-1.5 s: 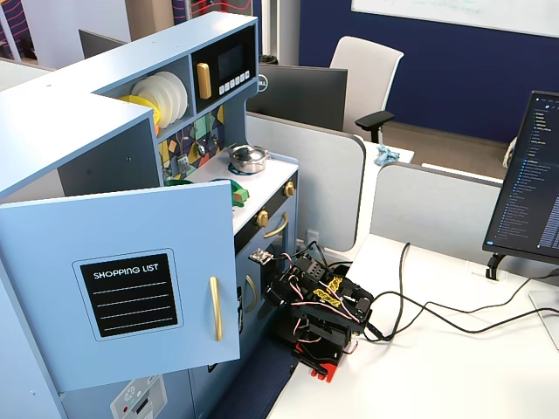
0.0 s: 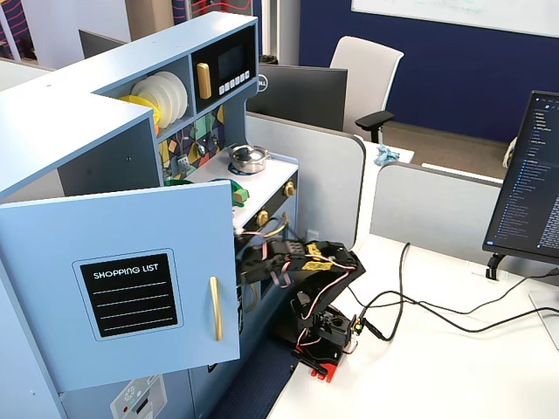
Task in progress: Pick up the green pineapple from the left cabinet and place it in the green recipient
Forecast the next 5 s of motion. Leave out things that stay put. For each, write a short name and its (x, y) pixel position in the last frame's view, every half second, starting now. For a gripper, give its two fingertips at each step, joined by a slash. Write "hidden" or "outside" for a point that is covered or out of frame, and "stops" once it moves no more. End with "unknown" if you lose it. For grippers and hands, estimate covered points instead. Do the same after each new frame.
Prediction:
green toy pineapple: hidden hidden hidden hidden hidden hidden hidden (231, 189) (192, 181) (175, 179) hidden
black robot gripper: (199, 276)/(197, 285) (186, 272)/(184, 286) (173, 268)/(171, 287) (160, 264)/(157, 288) (148, 273)/(147, 291) (148, 271)/(147, 285) (187, 233)/(183, 245) (226, 195)/(219, 205) (197, 181)/(188, 191) (191, 183)/(181, 194) (219, 227)/(212, 236)

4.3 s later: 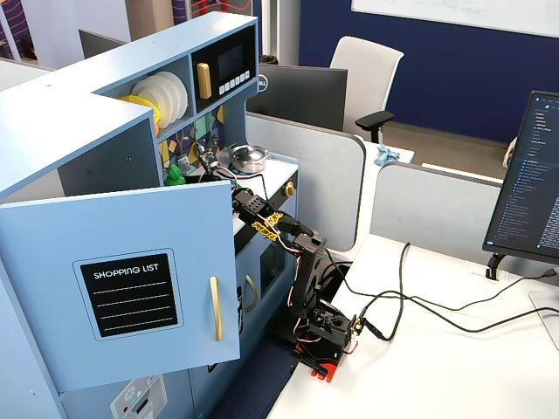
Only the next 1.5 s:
black robot gripper: (183, 178)/(172, 189) (203, 189)/(194, 202) (244, 283)/(239, 288) (259, 321)/(256, 324)

